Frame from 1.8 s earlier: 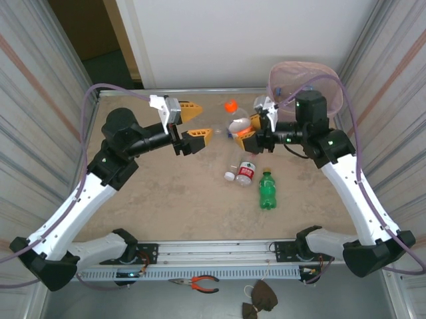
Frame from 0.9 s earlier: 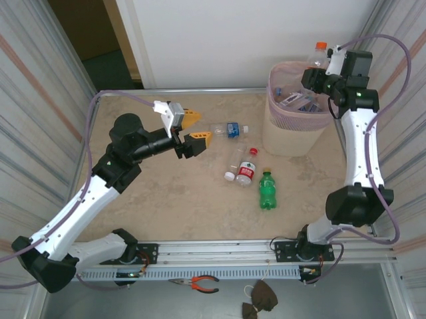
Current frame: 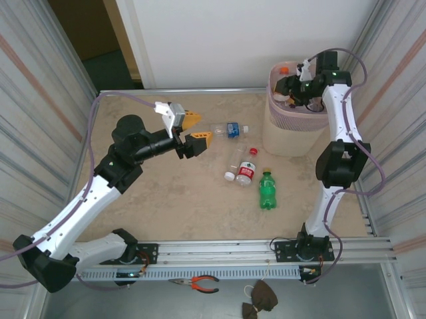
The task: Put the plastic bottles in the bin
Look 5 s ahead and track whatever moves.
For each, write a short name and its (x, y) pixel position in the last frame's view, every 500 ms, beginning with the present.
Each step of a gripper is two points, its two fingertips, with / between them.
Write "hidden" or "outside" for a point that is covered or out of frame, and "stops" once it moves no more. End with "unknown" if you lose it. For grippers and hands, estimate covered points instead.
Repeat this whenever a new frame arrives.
clear bottle with orange cap: (284, 86) (285, 96) stops
blue-label water bottle: (228, 130) (228, 130) (228, 130) (228, 130) (228, 130) (228, 131) (228, 132) (228, 132) (227, 120) (226, 106) (230, 97)
robot's left gripper: (201, 118)/(212, 135) (202, 118)/(213, 134) (208, 119)/(219, 133) (212, 118)/(221, 133) (218, 114)/(221, 133) (222, 114)/(224, 132) (220, 126)/(221, 140) (220, 129)/(220, 140) (215, 126)/(217, 137) (215, 110)/(221, 121) (226, 101)/(232, 114)
robot's right gripper: (275, 91)/(283, 97) (277, 91)/(290, 100) (283, 83)/(297, 89) (299, 85)/(314, 90) (303, 94)/(319, 99) (302, 100)/(317, 105) (301, 102)/(316, 107) (302, 101)/(317, 106) (301, 100)/(315, 104) (288, 100)/(301, 101) (260, 104)/(273, 94)

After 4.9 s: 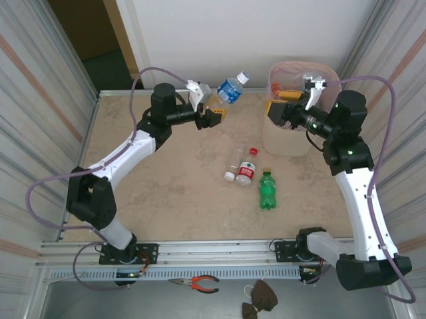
blue-label water bottle: (226, 94) (245, 110) (249, 119) (248, 121) (247, 120) (268, 100) (293, 76) (308, 80) (311, 96) hidden hidden
robot's left gripper: (221, 101)/(226, 112) (244, 112)/(247, 130) (251, 117)/(252, 139) (249, 118)/(250, 142) (246, 112)/(249, 145) (229, 111)/(239, 142) (223, 117)/(236, 142) (220, 119)/(234, 140) (220, 118)/(234, 138) stops
robot's right gripper: (267, 101)/(280, 94) (252, 112)/(265, 90) (246, 136)/(252, 104) (243, 136)/(249, 110) (241, 135)/(246, 111) (247, 102)/(259, 85) (286, 66)/(301, 63) (303, 75)/(316, 77) (306, 101)/(319, 103) (305, 112)/(320, 114) (301, 110)/(322, 112)

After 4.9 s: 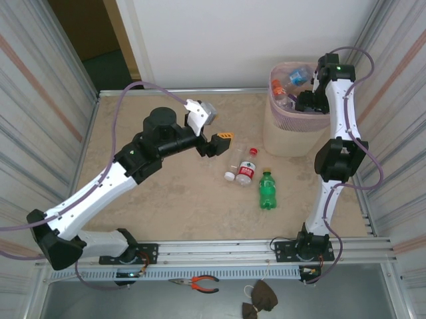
clear square bottle with white cap: (235, 161) (235, 161) (235, 161) (235, 161) (235, 161) (235, 160) (233, 148) (229, 129) (233, 107) (243, 102) (245, 105)
red-label water bottle: (247, 168) (247, 168) (247, 168) (247, 168) (248, 168) (248, 168) (247, 168) (244, 167) (242, 165) (242, 163) (242, 161)
robot's left gripper: (219, 117)/(233, 135) (222, 122)/(236, 138) (229, 129)/(240, 140) (231, 144)/(242, 151) (230, 155)/(241, 161) (230, 160)/(240, 165) (229, 161)/(237, 164) (218, 135)/(227, 138) (226, 110)/(233, 116) (238, 101)/(239, 112) (241, 110)/(240, 123)
robot's right gripper: (301, 111)/(322, 113) (308, 97)/(331, 99) (310, 91)/(332, 94) (317, 96)/(340, 99) (319, 98)/(341, 101) (318, 99)/(340, 102) (318, 98)/(339, 101) (303, 98)/(322, 100) (287, 91)/(299, 88) (254, 113)/(261, 94) (243, 124)/(246, 104)

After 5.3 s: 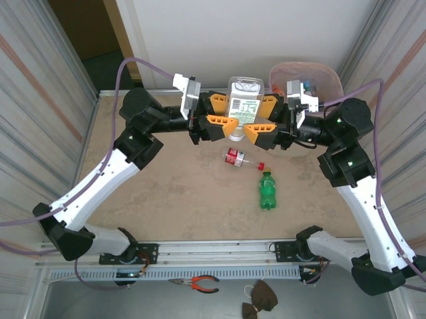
clear square bottle with white cap: (243, 106) (242, 108) (252, 90) (266, 88) (279, 85) (288, 84) (281, 85) (284, 90) (287, 94) stops
robot's left gripper: (238, 108)/(237, 123) (237, 106)/(236, 125) (220, 101)/(227, 126) (213, 107)/(222, 130) (214, 112)/(223, 132) (215, 112)/(225, 131) (215, 113)/(225, 131) (219, 116)/(229, 131) (225, 119)/(236, 128) (230, 132)/(241, 137) (233, 137)/(243, 142)
robot's right gripper: (246, 126)/(248, 106) (246, 123)/(247, 110) (256, 105)/(260, 95) (294, 62)/(302, 60) (302, 69)/(308, 72) (286, 88)/(291, 91) (278, 91)/(283, 96) (281, 91)/(293, 99) (291, 86)/(303, 91) (279, 80)/(283, 82) (281, 82)/(284, 84)

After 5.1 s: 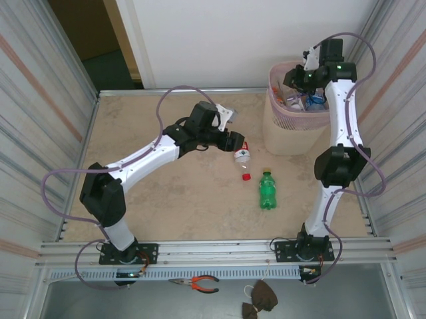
red-label water bottle: (242, 157) (242, 157) (242, 157) (239, 157) (234, 157) (233, 156) (235, 148) (246, 130) (260, 110) (264, 106) (264, 109)
robot's left gripper: (233, 137)/(243, 142) (230, 139)/(244, 143) (231, 147)/(250, 148) (230, 163)/(250, 164) (226, 170)/(242, 171) (226, 177)/(237, 178) (228, 176)/(235, 177) (238, 154)/(245, 156) (258, 135)/(263, 141) (265, 132)/(268, 140) (267, 135)/(268, 145)
robot's right gripper: (285, 82)/(288, 84) (299, 80)/(304, 82) (305, 83)/(310, 85) (307, 86)/(312, 88) (306, 86)/(312, 88) (306, 84)/(312, 86) (305, 84)/(311, 85) (301, 89)/(308, 91) (286, 91)/(296, 88) (263, 121)/(273, 102) (255, 127)/(262, 109)

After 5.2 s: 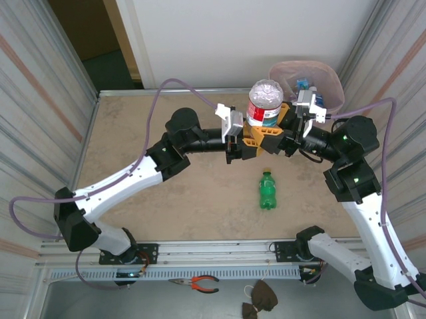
red-label water bottle: (264, 110) (268, 96) (300, 66) (318, 66) (324, 82) (323, 87) (325, 88) (326, 89) stops
robot's left gripper: (266, 134)/(267, 145) (257, 126)/(261, 149) (247, 128)/(253, 150) (244, 127)/(250, 149) (243, 129)/(249, 151) (243, 128)/(249, 150) (243, 128)/(249, 150) (240, 129)/(247, 150) (240, 129)/(247, 150) (238, 127)/(246, 147) (228, 123)/(239, 138)
robot's right gripper: (255, 127)/(261, 110) (258, 113)/(267, 98) (289, 65)/(303, 59) (316, 63)/(329, 63) (319, 87)/(331, 86) (312, 92)/(333, 90) (317, 79)/(334, 77) (320, 83)/(332, 83) (321, 85)/(333, 85) (318, 84)/(336, 85) (307, 97)/(323, 98)

